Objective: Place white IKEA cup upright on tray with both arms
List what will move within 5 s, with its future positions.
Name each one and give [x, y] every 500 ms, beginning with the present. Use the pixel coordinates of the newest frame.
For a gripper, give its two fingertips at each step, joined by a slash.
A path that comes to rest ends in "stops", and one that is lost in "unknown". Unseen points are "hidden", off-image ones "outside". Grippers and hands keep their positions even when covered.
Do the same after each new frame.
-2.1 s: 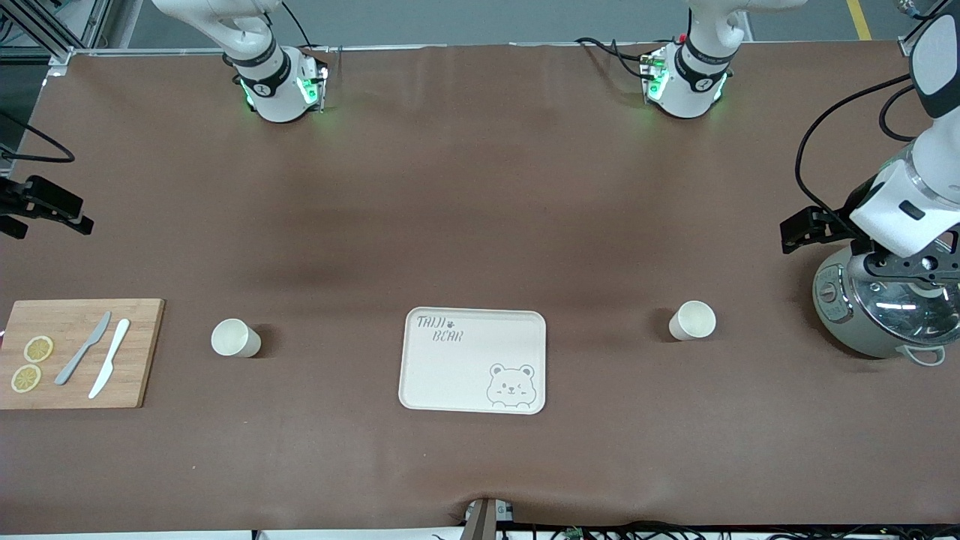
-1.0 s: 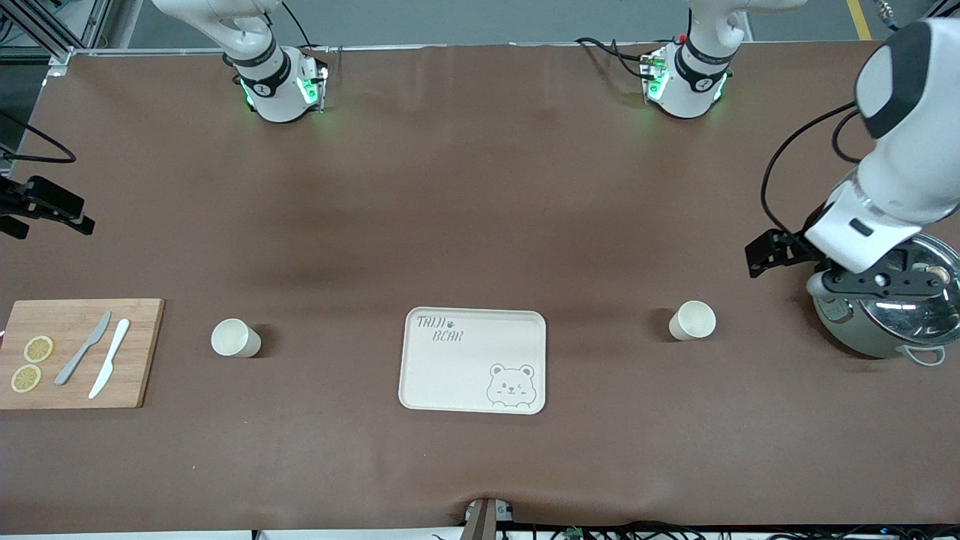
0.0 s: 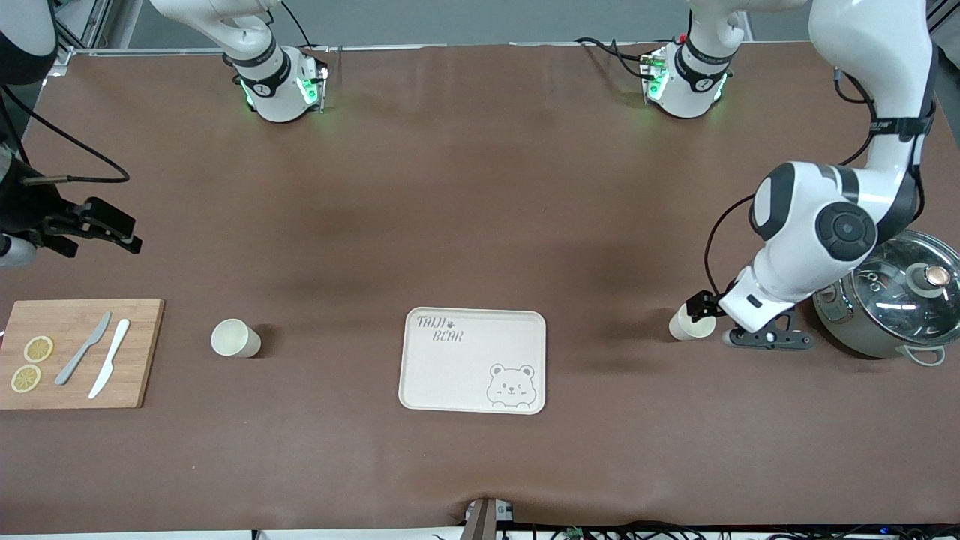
white cup: [691, 321] [691, 321] [691, 321] [691, 321] [691, 321] [691, 326] [690, 332] [684, 341] [656, 360] [624, 359] [591, 354]
robot's left gripper: [695, 319]/[742, 321] [684, 335]/[727, 338] [696, 336]/[739, 339] [696, 329]/[738, 331] [692, 326]/[733, 328] [703, 330]/[716, 331] [708, 331]/[710, 331] [702, 347]/[704, 347] [679, 363]/[681, 363] [640, 359]/[642, 359] [609, 353]/[611, 353]
robot's right gripper: [80, 253]/[138, 249] [78, 266]/[137, 264] [51, 303]/[110, 300] [78, 338]/[133, 336] [108, 348]/[160, 345] [123, 347]/[172, 343] [139, 348]/[186, 344] [151, 349]/[197, 345] [160, 347]/[204, 343] [166, 346]/[211, 341] [173, 347]/[216, 343]

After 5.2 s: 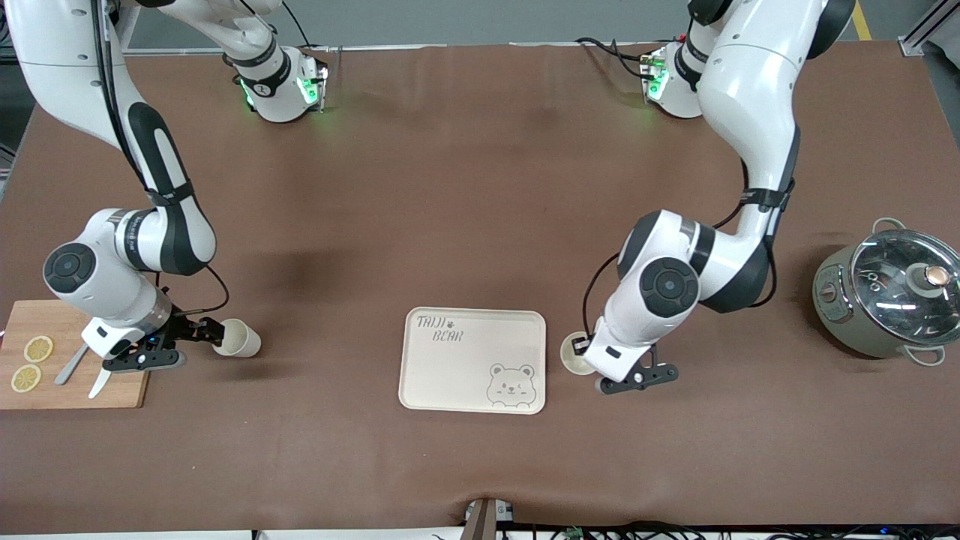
white cup: [581, 353] [547, 352] [515, 352] [508, 356] stops
white cup: [235, 337] [235, 337] [235, 337] [235, 337] [235, 337] [235, 337] [235, 339] [239, 341] [254, 336] [269, 332] [297, 326]
robot's left gripper: [597, 351]/[599, 351] [563, 350]/[565, 350] [531, 349]/[533, 349] [521, 354]/[522, 353] [520, 357]/[522, 357] [518, 358]/[520, 357] [519, 358]/[521, 358] [518, 358]/[520, 358] [507, 363]/[532, 356] [505, 364]/[537, 355] [502, 358]/[535, 349]
robot's right gripper: [175, 347]/[218, 343] [191, 346]/[232, 342] [195, 346]/[235, 342] [193, 346]/[234, 342] [198, 346]/[237, 342] [208, 347]/[236, 344] [218, 347]/[229, 345] [225, 347]/[226, 347] [224, 347]/[225, 346] [232, 339]/[234, 339] [284, 327]/[285, 328]

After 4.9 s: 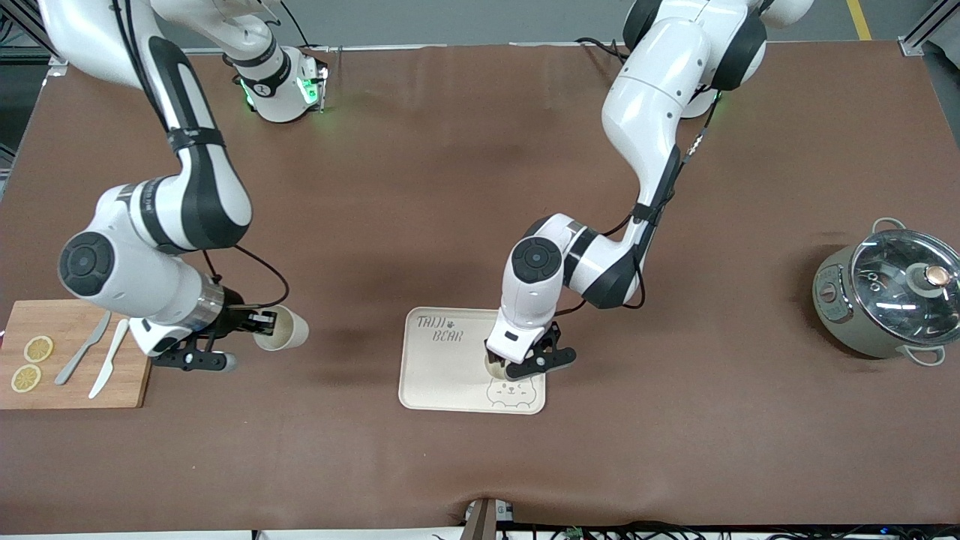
white cup: [281, 328] [347, 320] [380, 332] [413, 345] [432, 350] stops
robot's left gripper: [503, 362]/[535, 353] [508, 345]/[543, 334] [537, 341]/[576, 331] [611, 354]/[654, 346] [685, 353]/[733, 349] [750, 337]/[809, 336] [786, 315]/[845, 316] [791, 281]/[850, 282] [812, 258]/[872, 259] [843, 249]/[904, 251] [837, 249]/[898, 251]
robot's right gripper: [269, 329]/[271, 330] [334, 317]/[336, 318] [381, 326]/[382, 327] [406, 348]/[408, 349] [424, 349]/[426, 350] [427, 351]/[428, 351] [428, 352]/[429, 353] [420, 349]/[436, 355] [409, 345]/[445, 359] [409, 345]/[446, 360] [395, 324]/[435, 341]

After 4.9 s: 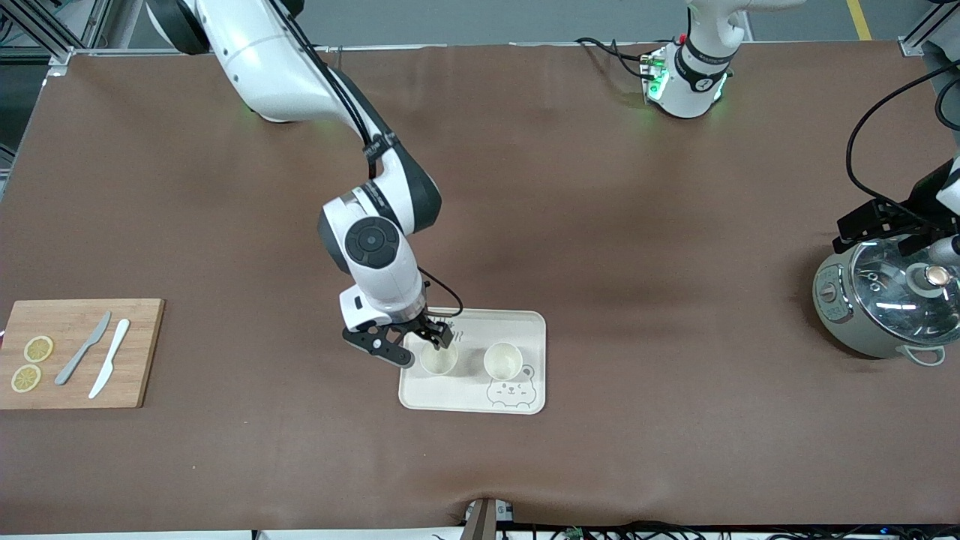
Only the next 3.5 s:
robot's left gripper: [838, 249]/[898, 251] [839, 250]/[899, 252] [855, 243]/[920, 245] [857, 216]/[925, 220] [850, 213]/[919, 218] [842, 213]/[910, 218] stops
robot's right gripper: [398, 328]/[437, 344] [358, 294]/[404, 310] [254, 276]/[308, 287] [130, 268]/[188, 272] [48, 263]/[106, 267] [59, 258]/[115, 260] [50, 248]/[106, 251] [6, 223]/[68, 227]

